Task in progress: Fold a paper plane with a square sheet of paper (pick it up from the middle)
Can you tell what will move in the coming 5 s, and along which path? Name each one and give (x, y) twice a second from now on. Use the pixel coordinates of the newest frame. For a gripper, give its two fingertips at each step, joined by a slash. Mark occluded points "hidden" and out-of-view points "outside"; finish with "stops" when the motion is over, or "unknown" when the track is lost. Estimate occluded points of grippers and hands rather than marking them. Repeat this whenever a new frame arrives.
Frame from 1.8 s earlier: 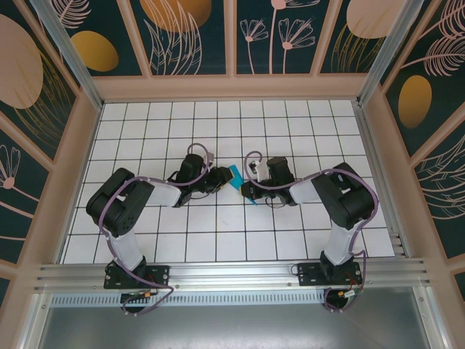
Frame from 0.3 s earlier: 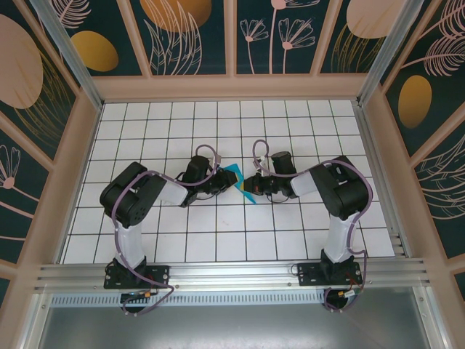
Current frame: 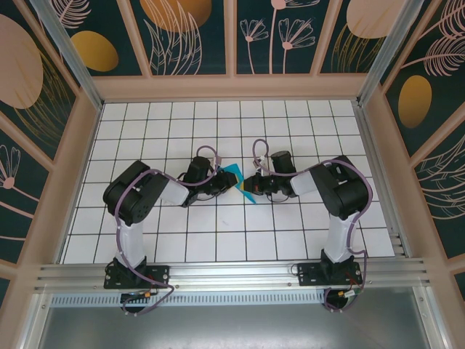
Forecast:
robot's right gripper: (241, 188)/(241, 188) (240, 187)/(242, 187) (243, 188)/(246, 188) (245, 192)/(246, 191) (246, 192)/(246, 192) (246, 192)/(246, 192) (245, 192)/(246, 192) (248, 196)/(249, 196) stops

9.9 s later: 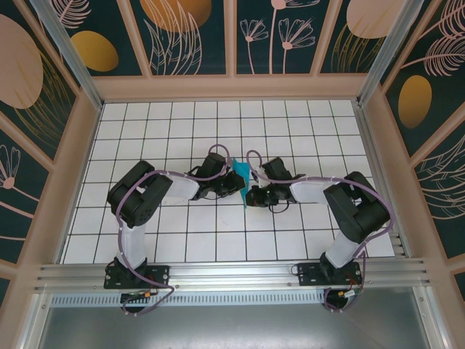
robot's left gripper: (243, 186)/(244, 185) (242, 186)/(244, 185) (242, 186)/(244, 185) (242, 186)/(244, 185) (242, 186)/(244, 185) (243, 186)/(244, 185) (237, 172)/(240, 171) (240, 175)/(243, 174) (239, 177)/(242, 176) (235, 172)/(238, 171) (226, 160)/(229, 159)

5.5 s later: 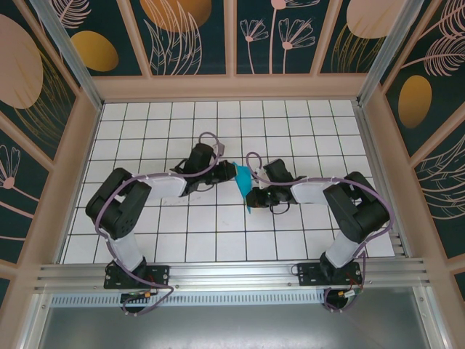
robot's left gripper: (235, 171)/(236, 170) (242, 186)/(242, 185) (242, 185)/(243, 185) (237, 176)/(238, 176) (236, 173)/(236, 173) (236, 168)/(237, 168) (221, 155)/(222, 155) (210, 153)/(215, 152) (216, 163)/(228, 160) (241, 174)/(257, 172) (236, 182)/(244, 180)
robot's right gripper: (247, 203)/(249, 203) (247, 203)/(248, 203) (247, 203)/(249, 203) (247, 203)/(249, 203) (247, 202)/(248, 202) (247, 199)/(248, 199) (247, 199)/(249, 199) (249, 199)/(253, 199) (266, 171)/(278, 174) (279, 174)/(294, 181) (281, 175)/(296, 182)

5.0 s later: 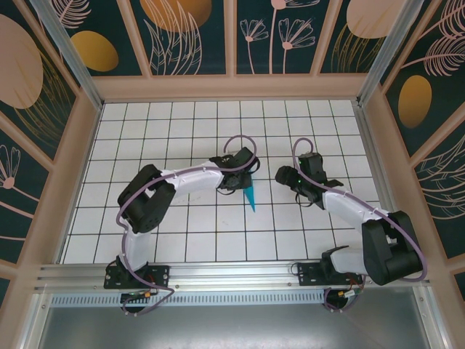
blue folded paper: (246, 182) (242, 185) (238, 188) (240, 187) (240, 187) (241, 188) (246, 186) (249, 186) (249, 181) (244, 169) (242, 158)
robot's left gripper: (236, 182)/(244, 181) (236, 182)/(236, 182) (229, 187)/(230, 187) (230, 186)/(230, 186) (230, 186)/(230, 186) (230, 187)/(231, 187) (217, 183)/(229, 178) (209, 184)/(227, 176) (205, 187)/(226, 178) (198, 188)/(220, 179) (196, 188)/(218, 178)
robot's right gripper: (281, 175)/(296, 182) (272, 177)/(285, 183) (246, 187)/(255, 188) (238, 193)/(249, 193) (237, 194)/(251, 194) (238, 196)/(246, 196) (250, 192)/(251, 192) (251, 187)/(256, 187) (252, 189)/(255, 189) (247, 173)/(248, 173) (244, 162)/(246, 162)

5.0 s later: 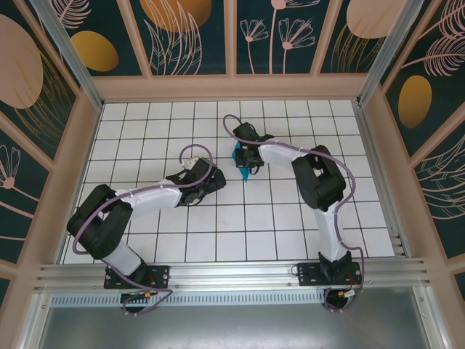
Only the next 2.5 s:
robot's left gripper: (196, 188)/(218, 178) (190, 175)/(213, 166) (136, 155)/(160, 142) (115, 175)/(140, 164) (124, 159)/(150, 154) (125, 161)/(151, 157)
robot's right gripper: (244, 162)/(246, 161) (240, 151)/(251, 151) (297, 122)/(323, 131) (329, 156)/(353, 167) (323, 152)/(347, 159) (316, 153)/(340, 157)

